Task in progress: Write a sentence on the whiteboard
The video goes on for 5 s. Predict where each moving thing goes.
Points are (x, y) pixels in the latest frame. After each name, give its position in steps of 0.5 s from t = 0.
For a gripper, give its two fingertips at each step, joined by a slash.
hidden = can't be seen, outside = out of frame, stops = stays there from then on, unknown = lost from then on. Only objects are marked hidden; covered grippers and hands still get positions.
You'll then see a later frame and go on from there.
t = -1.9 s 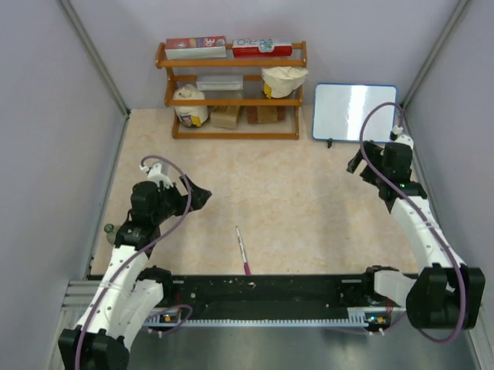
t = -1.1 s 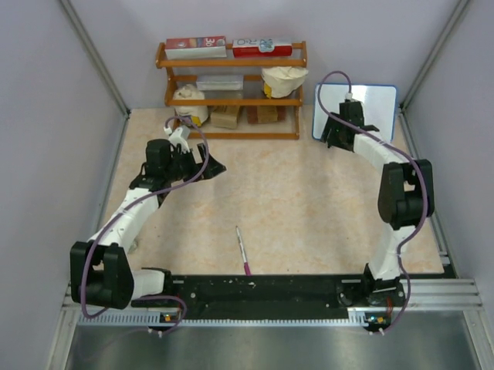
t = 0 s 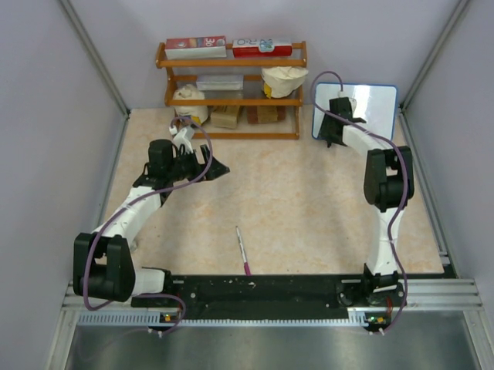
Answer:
blue-framed whiteboard: (355, 113) (357, 115) (359, 117) (353, 130) (335, 152) (309, 163) (278, 168) stops
robot's left gripper: (212, 172)/(228, 169) (213, 175)/(229, 173) (214, 178)/(229, 176) (213, 183)/(228, 181) (209, 188)/(224, 188) (205, 201)/(221, 202) (202, 207)/(219, 207) (204, 217)/(221, 215) (215, 224)/(235, 223) (202, 182)/(225, 183) (191, 176)/(217, 176)
robot's right gripper: (322, 138)/(336, 142) (325, 144)/(331, 146) (327, 145)/(328, 145) (326, 162)/(327, 162) (313, 187)/(314, 187) (281, 208)/(282, 208) (252, 210)/(259, 209) (247, 212)/(268, 209) (269, 223)/(293, 217) (244, 252)/(258, 241) (236, 260)/(244, 253)

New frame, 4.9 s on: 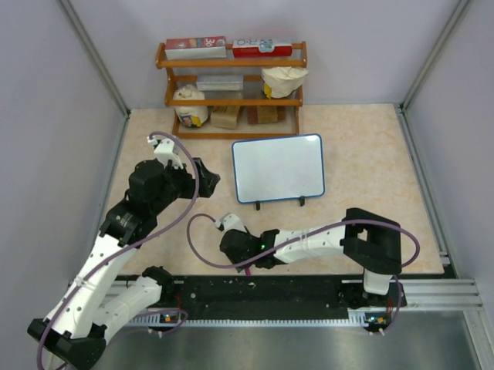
white marker with magenta cap: (243, 251) (241, 250) (256, 222) (266, 222) (275, 226) (276, 232) (276, 232) (277, 233) (278, 236) (278, 224) (284, 216)
robot's left gripper: (192, 176)/(218, 176) (185, 173)/(212, 177) (183, 177)/(210, 186) (212, 187)/(234, 203) (249, 200)/(260, 229) (265, 207)/(263, 236) (270, 214)/(267, 227) (267, 223)/(267, 223) (267, 233)/(267, 234) (274, 235)/(274, 236) (284, 222)/(284, 222)
robot's right gripper: (235, 261)/(245, 253) (242, 253)/(242, 253) (257, 225)/(258, 225) (269, 224)/(269, 224) (276, 228)/(276, 227) (277, 232)/(277, 232) (277, 233)/(277, 233) (278, 228)/(279, 227) (284, 198)/(298, 191) (300, 200)/(316, 189) (294, 218)/(298, 200)

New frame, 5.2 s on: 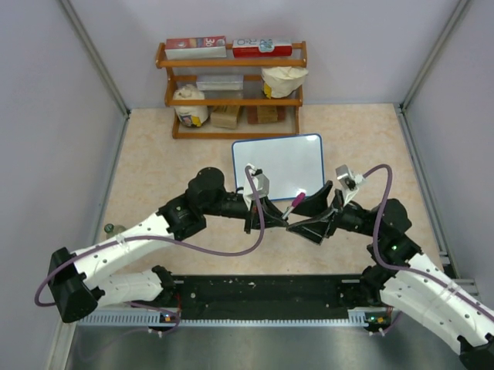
white marker with magenta cap: (288, 212) (290, 213) (295, 209) (304, 205) (305, 203) (299, 203) (298, 213) (297, 214) (296, 211) (295, 209) (299, 203)
robot's left gripper: (288, 222)/(288, 223) (290, 224)/(290, 225) (286, 214)/(286, 230) (287, 216)/(288, 230) (288, 226)/(288, 226) (281, 221)/(281, 221) (278, 233)/(278, 233) (277, 235)/(277, 235) (277, 236)/(277, 236) (270, 207)/(273, 234) (243, 195)/(262, 204)
robot's right gripper: (286, 225)/(287, 209) (283, 216)/(283, 209) (286, 208)/(286, 208) (293, 203)/(293, 203) (296, 204)/(298, 200) (291, 220)/(297, 198) (286, 229)/(285, 211) (282, 222)/(282, 216) (282, 219)/(282, 217) (284, 212)/(285, 210) (289, 208)/(290, 207)

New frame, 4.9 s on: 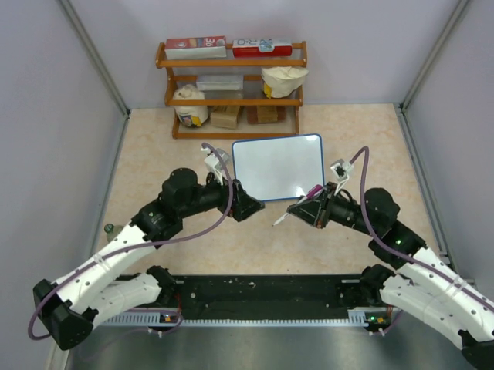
blue-framed whiteboard: (278, 168) (278, 168) (278, 168) (280, 164) (279, 170) (279, 189) (281, 194) stops
white marker with magenta cap: (297, 205) (315, 192) (320, 185) (318, 184) (318, 184) (318, 186) (319, 187) (320, 188) (323, 192) (327, 201) (330, 208)
robot's left gripper: (246, 193)/(264, 204) (233, 215)/(256, 216) (248, 216)/(260, 217) (259, 204)/(263, 204) (256, 209)/(257, 209) (255, 230)/(257, 230) (256, 243)/(271, 245) (255, 245)/(273, 250) (248, 221)/(274, 231) (258, 203)/(276, 211) (236, 184)/(252, 187)
robot's right gripper: (288, 208)/(289, 207) (306, 195)/(308, 195) (312, 187)/(313, 187) (310, 186)/(311, 186) (310, 186)/(312, 186) (312, 188)/(313, 188) (313, 190)/(314, 190) (314, 190)/(315, 190) (316, 190)/(317, 191) (323, 203)/(324, 203) (324, 210)/(325, 209)

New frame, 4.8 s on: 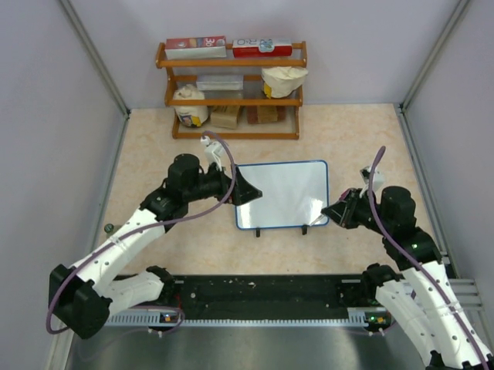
white marker with magenta cap: (330, 207) (330, 210) (327, 209) (311, 198) (300, 192) (296, 190) (296, 190) (296, 189) (296, 188) (294, 186) (285, 180)
robot's left gripper: (245, 189)/(261, 193) (233, 182)/(250, 185) (205, 166)/(225, 166) (215, 176)/(228, 174) (229, 185)/(235, 183) (236, 193)/(242, 192) (236, 194)/(242, 193) (237, 194)/(242, 193) (237, 194)/(242, 193) (239, 195)/(242, 194) (245, 196)/(245, 196)
robot's right gripper: (323, 209)/(324, 209) (325, 212)/(326, 212) (322, 212)/(324, 212) (306, 200)/(308, 199) (292, 194)/(293, 194) (289, 193)/(291, 192) (289, 191)/(290, 191) (289, 191)/(290, 191) (289, 191)/(290, 191) (287, 188)/(288, 187) (278, 183)/(279, 182)

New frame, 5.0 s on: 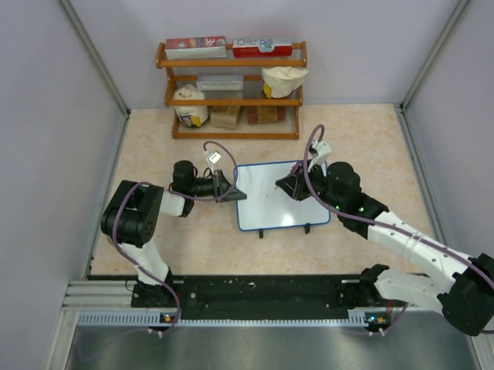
white marker with magenta cap: (284, 180) (283, 170) (276, 162) (273, 160) stops
robot's right gripper: (277, 181)/(278, 181) (275, 171)/(277, 170) (267, 164)/(269, 163) (260, 159)/(261, 158) (257, 161)/(259, 160) (258, 159)/(260, 158) (257, 159)/(258, 158) (258, 163)/(259, 162) (260, 167)/(262, 166) (262, 163)/(264, 162) (261, 159)/(263, 159)

